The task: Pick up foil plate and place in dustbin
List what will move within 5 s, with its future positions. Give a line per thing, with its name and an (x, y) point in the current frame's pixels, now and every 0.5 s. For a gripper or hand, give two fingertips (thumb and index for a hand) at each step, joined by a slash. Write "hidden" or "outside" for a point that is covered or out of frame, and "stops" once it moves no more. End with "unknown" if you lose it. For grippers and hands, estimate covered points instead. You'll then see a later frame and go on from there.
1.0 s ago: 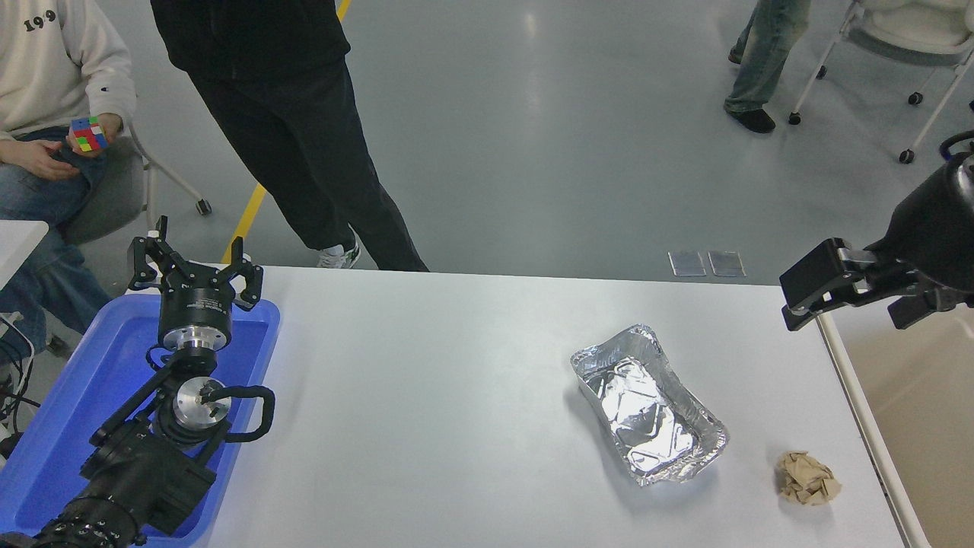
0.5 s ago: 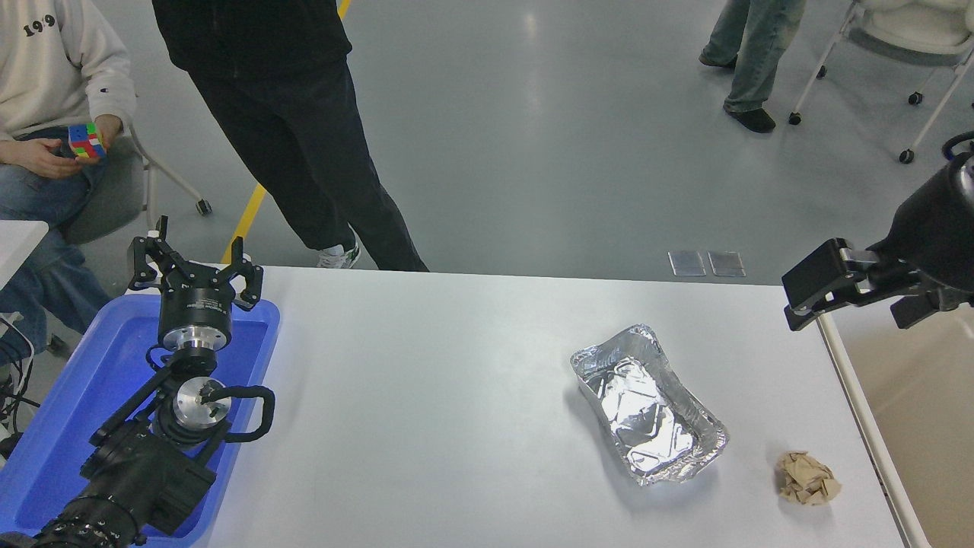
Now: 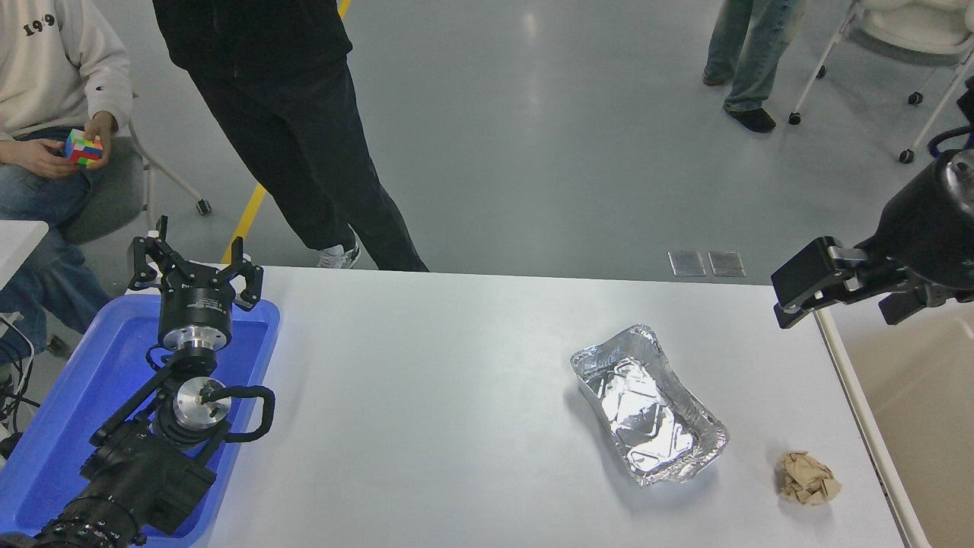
aluminium foil tray: (648, 406) (648, 406) (648, 406) (648, 406) (648, 406) (648, 406) (647, 407) (645, 406) (644, 396) (684, 351) (755, 277)
multicoloured puzzle cube: (84, 148) (61, 140) (43, 136) (57, 142) (59, 142) (63, 141) (60, 139) (59, 142) (67, 154) (81, 122) (60, 146)
left hand: (64, 145)/(78, 164) (44, 143)/(69, 157) (37, 143)/(48, 152) (35, 138)/(50, 155) (43, 144)/(52, 156) (46, 146)/(60, 160) (41, 141)/(61, 155) (40, 144)/(61, 156) (47, 143)/(55, 158) (43, 131)/(52, 149) (40, 140)/(47, 158)
right hand: (90, 131)/(91, 163) (76, 128)/(73, 152) (51, 122)/(55, 142) (72, 125)/(71, 153) (72, 126)/(71, 154) (68, 126)/(76, 154) (75, 125)/(72, 153) (79, 130)/(75, 161) (70, 134)/(84, 169) (94, 113)/(73, 134) (71, 129)/(73, 158)
robot's right gripper: (787, 313)/(886, 312) (760, 315)/(847, 305) (717, 345)/(785, 325) (669, 365)/(727, 344) (641, 373)/(695, 352) (642, 380)/(687, 363) (656, 385)/(674, 378) (665, 380)/(665, 380) (665, 370)/(665, 370) (704, 324)/(704, 324) (775, 230)/(775, 230)

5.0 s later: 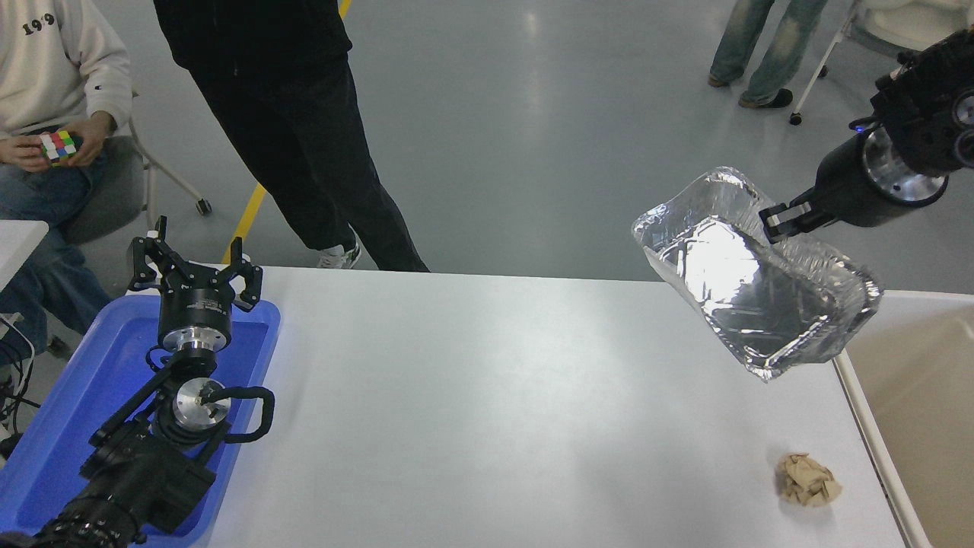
aluminium foil tray: (756, 276) (870, 171) (972, 116) (972, 192) (972, 328) (972, 379) (904, 429) hidden hidden hidden hidden
right hand: (70, 129)/(73, 158) (66, 129)/(73, 160) (63, 132)/(75, 162) (64, 134)/(73, 162) (64, 133)/(77, 162) (73, 134)/(76, 164) (78, 133)/(72, 164) (73, 132)/(61, 159) (64, 124)/(54, 143) (68, 126)/(64, 148) (68, 126)/(66, 151)
robot's right gripper: (777, 228)/(777, 228) (902, 123)/(902, 123) outside outside outside outside outside outside outside (921, 186)/(957, 240) (861, 162)/(921, 199)

